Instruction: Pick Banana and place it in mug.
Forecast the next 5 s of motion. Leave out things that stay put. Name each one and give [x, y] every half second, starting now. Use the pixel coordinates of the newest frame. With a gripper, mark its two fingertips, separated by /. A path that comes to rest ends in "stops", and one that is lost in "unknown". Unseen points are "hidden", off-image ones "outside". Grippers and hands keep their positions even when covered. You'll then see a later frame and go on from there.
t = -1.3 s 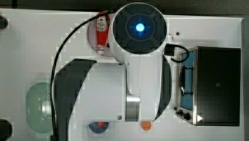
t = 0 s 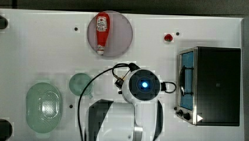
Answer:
peeled yellow banana: hidden [128, 83] [128, 83] hidden hidden hidden hidden hidden [75, 99] hidden hidden
gripper: [139, 99]/[123, 87] [140, 88]/[123, 83] [141, 89]/[126, 88] [134, 86]/[124, 85] [135, 84]/[128, 83] [141, 86]/[132, 85] [114, 85]/[104, 84] [73, 109]/[65, 107] [72, 98]/[64, 95] [86, 95]/[75, 89] [90, 93]/[75, 82]

